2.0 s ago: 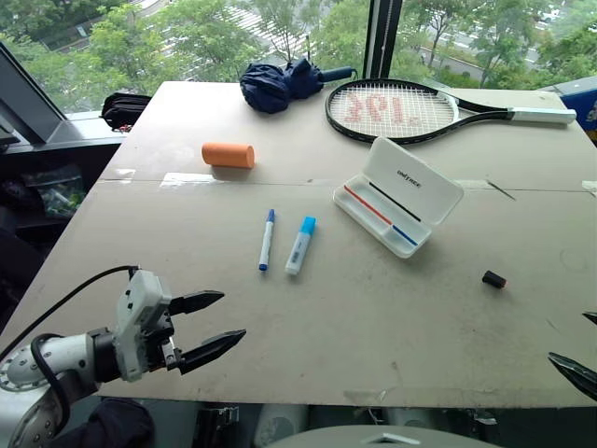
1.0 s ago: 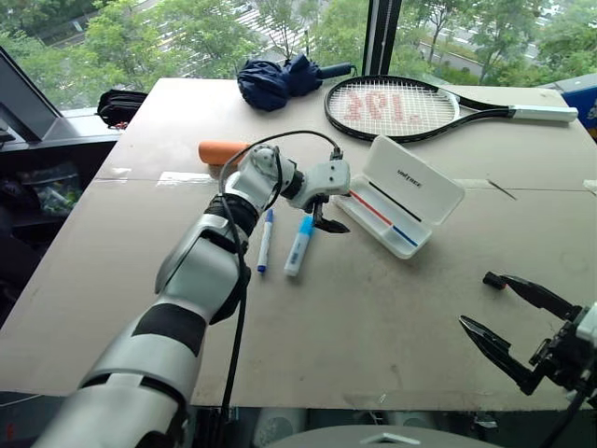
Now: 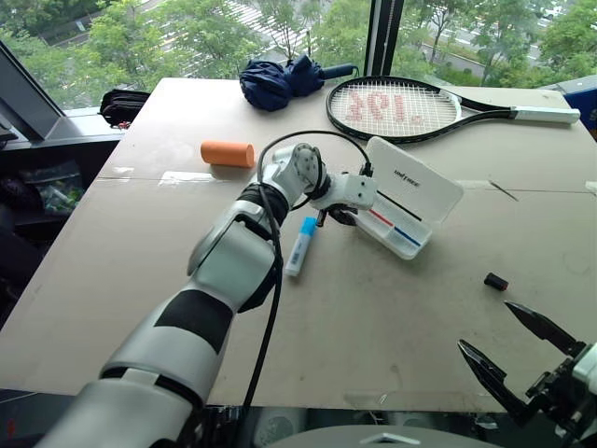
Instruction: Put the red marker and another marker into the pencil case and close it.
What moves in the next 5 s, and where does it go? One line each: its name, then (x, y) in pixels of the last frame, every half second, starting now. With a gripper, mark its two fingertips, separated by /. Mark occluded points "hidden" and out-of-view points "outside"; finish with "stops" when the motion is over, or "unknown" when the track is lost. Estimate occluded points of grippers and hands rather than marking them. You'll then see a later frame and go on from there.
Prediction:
white plastic pencil case: (396, 197) (378, 196) (396, 205) (398, 218) (398, 228) (398, 233) stops
thin marker with dark blue cap: hidden hidden hidden hidden (268, 240) (268, 240) hidden (268, 240) (270, 240) (283, 224) (315, 207)
left gripper: (361, 211)/(357, 225) (355, 221)/(354, 233) (376, 232)/(376, 245) (375, 247)/(376, 258) (381, 262)/(384, 273) (383, 265)/(388, 278) (388, 253)/(401, 277) (261, 147)/(292, 158) (248, 222)/(273, 226) (274, 229)/(286, 232) (303, 207)/(311, 215)
right gripper: (504, 301)/(458, 340) (505, 304)/(457, 342) (501, 300)/(456, 337) (493, 293)/(449, 329) (500, 305)/(461, 342) (538, 303)/(505, 347) (533, 289)/(504, 335) (503, 264)/(479, 314) (491, 256)/(472, 308) (495, 262)/(477, 315) (504, 272)/(481, 321)

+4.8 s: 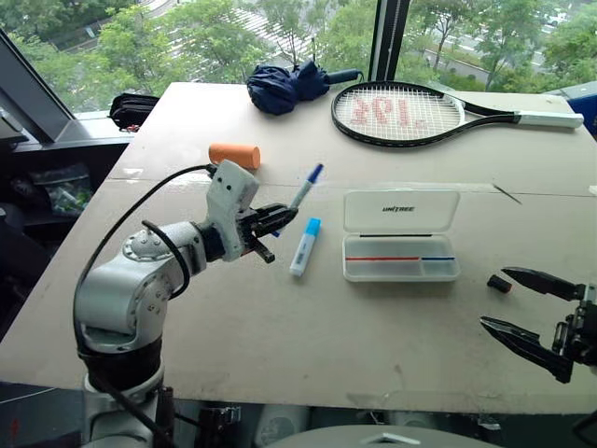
thin marker with dark blue cap: (298, 200) (339, 218) (379, 237) (395, 245) stops
light blue highlighter: (301, 245) (301, 245) (301, 245) (299, 248) (294, 254) (289, 260) (357, 259) (384, 260) (380, 266) stops
small black eraser: (495, 281) (495, 281) (495, 281) (495, 281) (495, 281) (495, 281) (495, 281) (495, 281) (495, 281) (492, 278) (473, 264)
left gripper: (292, 206)/(298, 211) (320, 209)/(330, 221) (347, 212)/(361, 232) (329, 211)/(348, 229) (310, 230)/(325, 245) (291, 248)/(302, 261) (361, 249)/(367, 266) (391, 248)/(395, 270) (374, 249)/(376, 281) (342, 264)/(341, 307) (332, 271)/(336, 318)
right gripper: (501, 270)/(479, 318) (509, 276)/(482, 324) (517, 282)/(485, 330) (515, 280)/(484, 328) (512, 279)/(484, 329) (508, 279)/(484, 329) (517, 289)/(486, 338) (524, 298)/(488, 345) (525, 290)/(489, 330) (517, 269)/(489, 297) (479, 258)/(469, 275)

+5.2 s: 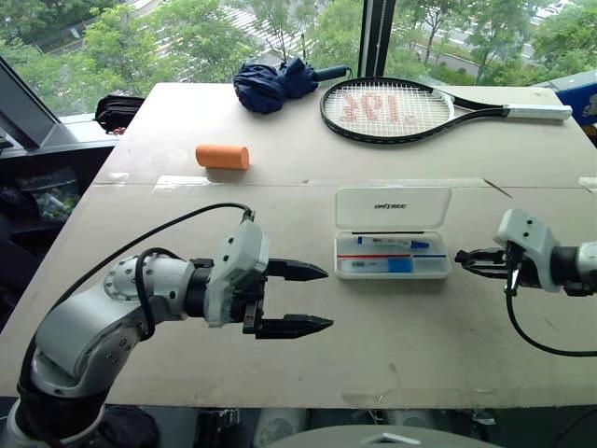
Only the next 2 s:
white plastic pencil case: (398, 234) (398, 234) (398, 234) (398, 234) (394, 252)
small black eraser: (465, 259) (434, 263) (433, 263) (433, 263) hidden
left gripper: (328, 274)/(334, 322) (323, 288)/(331, 342) (326, 282)/(337, 339) (305, 271)/(320, 314) (289, 276)/(305, 316)
right gripper: (464, 254)/(462, 266) (433, 259)/(432, 270) (444, 242)/(441, 262) (435, 177)/(433, 184) (410, 231)/(409, 237)

